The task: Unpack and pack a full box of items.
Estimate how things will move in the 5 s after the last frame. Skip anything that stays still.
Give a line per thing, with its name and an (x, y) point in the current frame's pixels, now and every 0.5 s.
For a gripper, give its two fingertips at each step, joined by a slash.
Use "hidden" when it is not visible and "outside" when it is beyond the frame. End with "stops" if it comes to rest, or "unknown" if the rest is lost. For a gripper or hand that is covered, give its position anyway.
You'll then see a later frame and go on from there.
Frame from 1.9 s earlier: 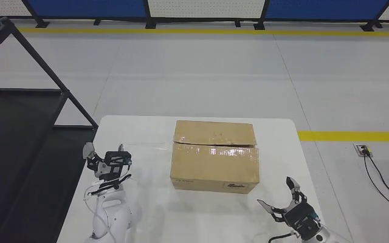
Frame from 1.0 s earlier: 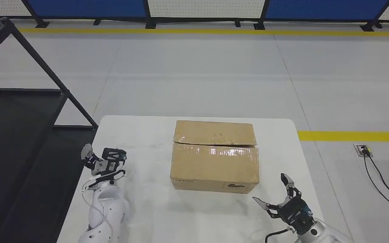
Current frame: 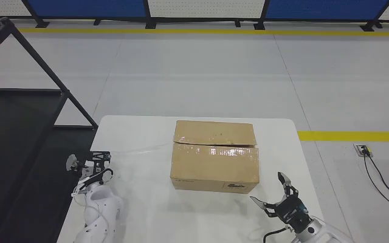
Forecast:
cardboard box: (215, 157) (215, 157) (215, 157) (215, 157) (215, 157) (215, 157) (215, 157) (215, 157) (212, 157) (208, 156) (205, 156)
robot's left gripper: (65, 158)/(102, 158) (55, 163)/(93, 160) (66, 152)/(106, 153) (83, 149)/(122, 156) (78, 150)/(121, 156) (72, 151)/(117, 158) (66, 154)/(112, 159) (69, 154)/(115, 159) (70, 155)/(115, 160) (70, 156)/(115, 161) (68, 158)/(113, 162)
robot's right gripper: (249, 200)/(280, 172) (246, 198)/(277, 170) (247, 197)/(278, 168) (251, 204)/(276, 169) (256, 186)/(277, 160) (256, 182)/(276, 158) (256, 161)/(265, 155) (253, 159)/(258, 155) (248, 161)/(254, 156) (243, 162)/(249, 156) (238, 160)/(246, 154)

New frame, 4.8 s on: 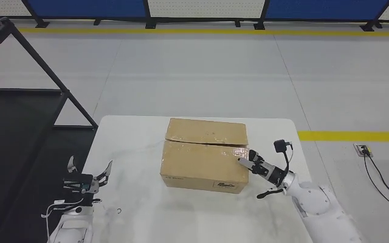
cardboard box: (205, 156) (205, 156) (205, 156) (205, 156) (205, 156) (205, 156) (205, 157) (204, 162) (203, 167) stops
robot's left gripper: (68, 157)/(114, 162) (69, 158)/(114, 163) (73, 148)/(118, 155) (78, 145)/(122, 154) (78, 145)/(122, 154) (78, 145)/(122, 154) (78, 145)/(122, 154) (78, 145)/(122, 154) (95, 148)/(135, 163) (105, 151)/(142, 172) (134, 161)/(162, 192)
robot's right gripper: (239, 160)/(247, 154) (244, 159)/(251, 153) (252, 162)/(259, 149) (251, 159)/(255, 149) (251, 156)/(248, 147) (256, 169)/(246, 152) (255, 201)/(244, 171) (254, 223)/(242, 188) (250, 231)/(239, 198) (250, 231)/(238, 199) outside/(230, 208)

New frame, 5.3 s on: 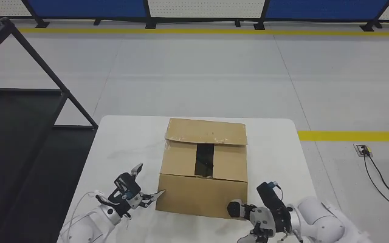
cardboard box: (203, 167) (203, 167) (203, 167) (203, 167) (203, 167) (203, 167) (203, 166) (203, 163) (203, 162) (203, 157) (203, 158)
robot's right gripper: outside/(228, 206) (243, 221)/(234, 187) (244, 172)/(233, 166) (244, 157)/(235, 162) (252, 134)/(239, 154) (247, 125)/(236, 148) (249, 100)/(233, 124) (249, 95)/(232, 119) (247, 89)/(231, 114) (238, 79)/(227, 107) (232, 81)/(226, 110)

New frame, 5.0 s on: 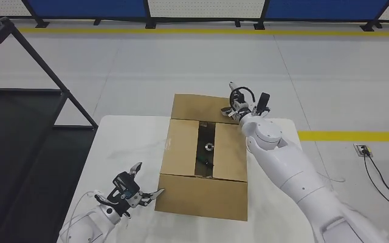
robot's left gripper: (138, 161)/(165, 191) (138, 161)/(165, 191) (138, 161)/(165, 191) (138, 161)/(165, 191) (138, 161)/(165, 191) (138, 161)/(165, 191) (138, 161)/(165, 189) (139, 160)/(166, 189) (130, 156)/(161, 185) (112, 151)/(146, 174) (109, 152)/(144, 170)
robot's right gripper: (232, 81)/(226, 110) (224, 85)/(222, 114) (224, 82)/(223, 110) (224, 85)/(226, 113) (222, 88)/(226, 116) (222, 89)/(226, 117) (225, 86)/(226, 114) (229, 82)/(228, 110) (219, 85)/(216, 110) (209, 110)/(210, 131) (197, 122)/(204, 140)

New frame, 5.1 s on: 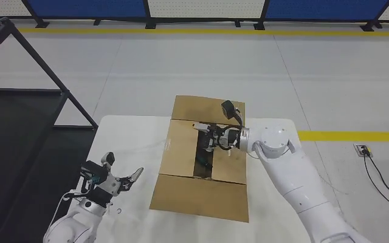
cardboard box: (202, 160) (202, 160) (202, 160) (202, 160) (200, 159) (199, 159) (199, 159) (199, 159) (196, 158) (194, 158) (193, 157)
robot's left gripper: (109, 152)/(144, 170) (120, 156)/(152, 174) (130, 156)/(160, 176) (136, 156)/(165, 178) (131, 156)/(161, 177) (119, 155)/(152, 174) (126, 154)/(160, 178) (128, 146)/(164, 167) (113, 146)/(152, 162) (104, 152)/(142, 163) (101, 155)/(139, 163)
robot's right gripper: (194, 124)/(203, 142) (190, 125)/(202, 143) (188, 126)/(201, 144) (186, 129)/(199, 146) (183, 128)/(196, 145) (182, 120)/(189, 139) (173, 115)/(176, 135) (167, 117)/(171, 137) (174, 115)/(177, 135) (193, 112)/(191, 131) (197, 112)/(194, 131)

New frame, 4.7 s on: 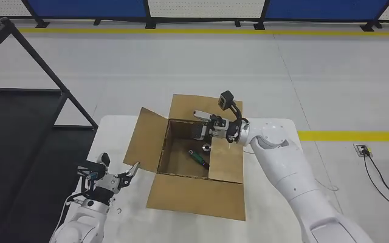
robot's left gripper: (103, 154)/(140, 164) (102, 156)/(139, 164) (101, 155)/(139, 162) (102, 154)/(139, 162) (103, 154)/(140, 161) (99, 152)/(138, 160) (89, 151)/(131, 160) (94, 150)/(134, 158) (97, 157)/(134, 162) (93, 154)/(133, 160) (88, 150)/(131, 160)
robot's right gripper: (196, 112)/(193, 131) (197, 112)/(195, 131) (198, 113)/(195, 132) (198, 112)/(195, 132) (198, 113)/(196, 132) (197, 113)/(195, 133) (189, 108)/(189, 129) stops

